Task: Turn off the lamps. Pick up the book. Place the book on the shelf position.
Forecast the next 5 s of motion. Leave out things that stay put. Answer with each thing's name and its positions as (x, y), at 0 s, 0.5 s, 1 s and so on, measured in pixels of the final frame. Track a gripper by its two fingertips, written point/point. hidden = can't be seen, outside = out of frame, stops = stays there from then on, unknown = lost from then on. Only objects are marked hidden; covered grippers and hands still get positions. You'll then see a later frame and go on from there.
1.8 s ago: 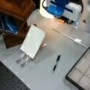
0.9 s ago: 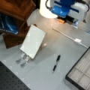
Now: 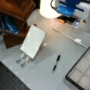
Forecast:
gripper: (64, 16)/(76, 21) (73, 18)/(85, 22) (81, 18)/outside (81, 17)/outside (80, 19)/outside (80, 23)/outside (79, 26)/outside (82, 28)/(87, 30) (84, 29)/(84, 29) (83, 32)/(83, 32) (82, 35)/(82, 35)

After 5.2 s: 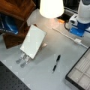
gripper: (81, 36)/(81, 36) (80, 39)/(80, 39) (81, 39)/(81, 39) (83, 40)/(83, 40) (82, 40)/(82, 40) (82, 38)/(82, 38) (82, 36)/(82, 36) (83, 33)/(83, 33) (83, 31)/(83, 31) (83, 29)/(83, 29) (80, 27)/(86, 30)

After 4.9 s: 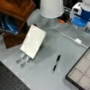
gripper: (80, 27)/(86, 30) (78, 25)/(88, 30) (77, 23)/(88, 28) (73, 23)/(85, 29) (66, 27)/(77, 33) (59, 30)/(70, 37) (53, 32)/(64, 39) (47, 33)/(59, 41) (42, 33)/(54, 41) (41, 33)/(52, 41) (41, 35)/(52, 41)

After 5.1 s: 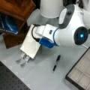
gripper: (41, 36)/(51, 41) (40, 35)/(51, 40) (38, 34)/(47, 38) (37, 35)/(47, 38) (37, 34)/(46, 38) (36, 34)/(45, 38) (36, 36)/(44, 40) (37, 37)/(45, 40) (36, 36)/(44, 40) (38, 37)/(41, 38) (39, 38)/(40, 38)

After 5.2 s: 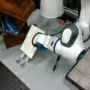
white book: (33, 41) (33, 38) (34, 35) (34, 34) (35, 33) (35, 31) (34, 28) (33, 23) (32, 17) (31, 12) (30, 5)
gripper: (39, 37)/(40, 38) (39, 35)/(40, 35) (40, 32)/(40, 32) (41, 31)/(41, 31) (42, 30)/(43, 30) (41, 29)/(42, 29) (40, 26)/(41, 26) (39, 20)/(40, 21) (39, 15)/(40, 15) (38, 10)/(39, 11) (35, 3)/(37, 3)

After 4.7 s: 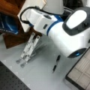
white book: (31, 10) (30, 3) (30, 2) (31, 1) (30, 1) (29, 0) (28, 0) (27, 1) (29, 4) (30, 5) (30, 5)
gripper: (37, 8)/(38, 8) outside outside outside outside outside outside outside outside outside outside

